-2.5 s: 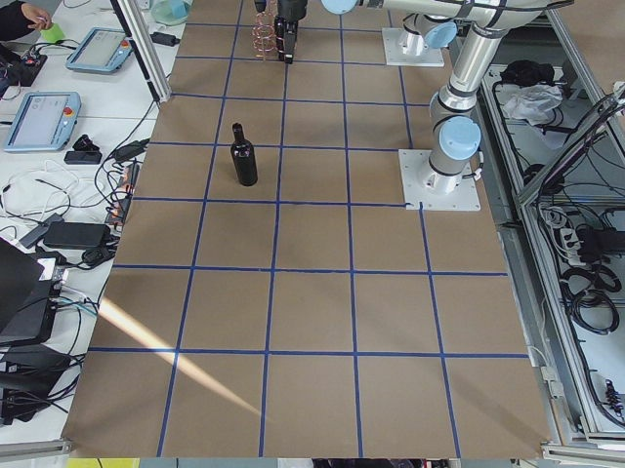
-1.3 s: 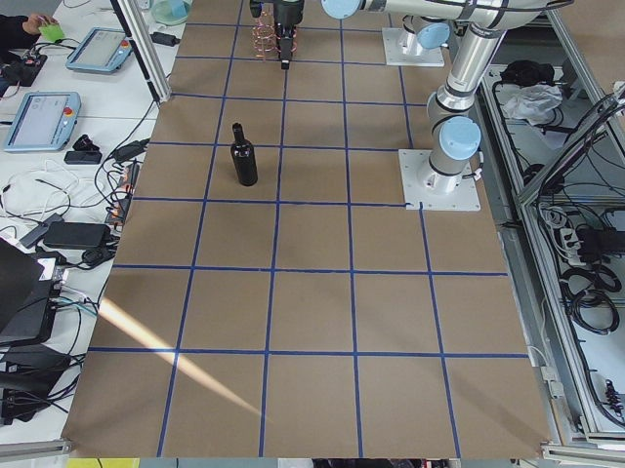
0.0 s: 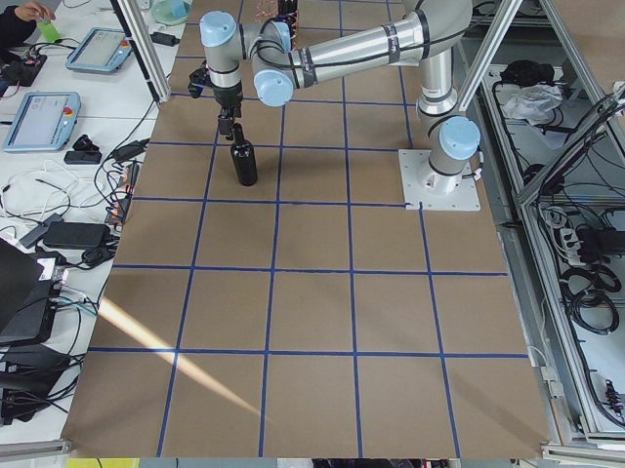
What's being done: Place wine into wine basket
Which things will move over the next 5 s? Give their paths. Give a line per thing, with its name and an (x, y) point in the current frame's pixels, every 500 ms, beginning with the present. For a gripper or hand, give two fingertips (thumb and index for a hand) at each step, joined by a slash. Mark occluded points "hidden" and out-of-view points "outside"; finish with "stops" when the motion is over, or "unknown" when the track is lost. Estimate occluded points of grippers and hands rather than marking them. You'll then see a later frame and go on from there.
dark wine bottle: (243, 158) (243, 157) (242, 155) (262, 138) (287, 116) (305, 107) (316, 102) (317, 104) stops
human hand: (38, 20)/(50, 19) (39, 23)/(49, 20) (39, 27)/(48, 22) (39, 31)/(47, 23) (38, 34)/(47, 24) (37, 34)/(49, 26) (38, 33)/(50, 26) (39, 30)/(52, 24) (40, 27)/(53, 23) stops
robot's left gripper: (232, 138)/(239, 117) (236, 143)/(243, 123) (238, 136)/(241, 128) (245, 119)/(247, 112) (290, 95)/(290, 88) (314, 82)/(314, 75) (315, 82)/(315, 76) (315, 84)/(315, 78) (315, 86)/(314, 75) (309, 72)/(307, 54) (307, 53)/(304, 34)

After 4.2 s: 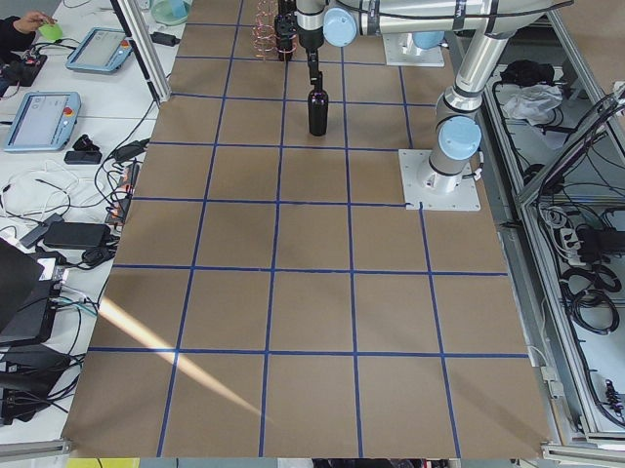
robot's left gripper: (315, 85)/(313, 70) (307, 61)/(305, 43) (305, 53)/(302, 34) (292, 60)/(292, 39) (294, 68)/(292, 46) stops
robot's right gripper: outside outside outside outside (314, 29)/(320, 14) (321, 65)/(328, 50) (319, 82)/(326, 66) (318, 87)/(324, 73) (320, 88)/(323, 80) stops

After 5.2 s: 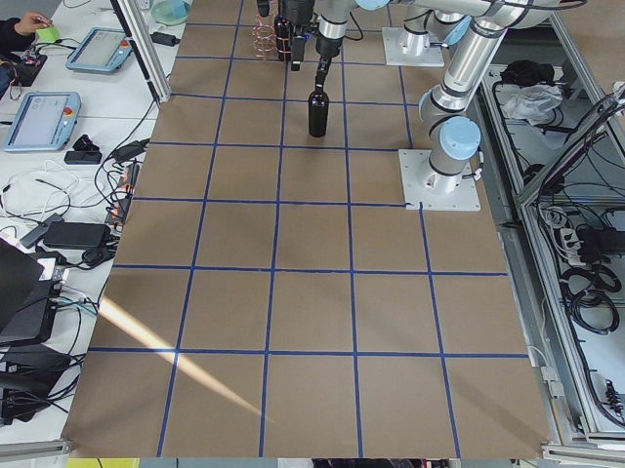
dark wine bottle: (318, 108) (317, 109) (316, 103) (317, 81) (317, 58) (316, 27) (307, 3) (285, 2) stops
robot's left gripper: (295, 72)/(292, 50) (295, 72)/(292, 51) (295, 72)/(292, 51) (296, 72)/(293, 50) (301, 73)/(297, 52) (306, 68)/(303, 48) (306, 67)/(303, 47) (307, 67)/(304, 47) (311, 68)/(310, 48) stops
robot's right gripper: (317, 91)/(321, 80) (317, 91)/(320, 81) (315, 91)/(317, 85) (315, 89)/(316, 83) (318, 58)/(319, 53) outside outside outside outside outside outside

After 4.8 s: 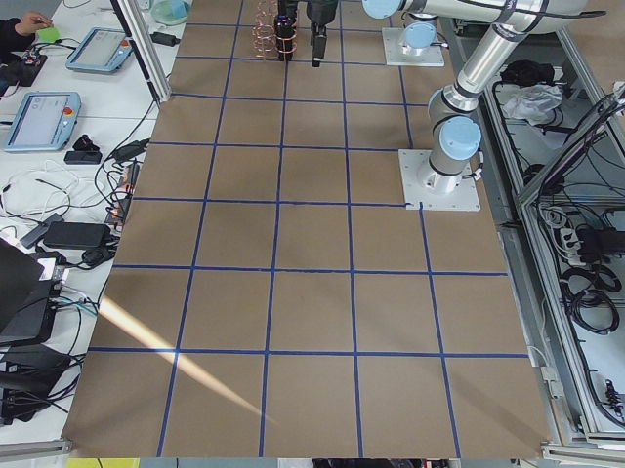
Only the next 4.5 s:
dark wine bottle: (287, 3) (288, 8) (288, 14) (288, 16) stops

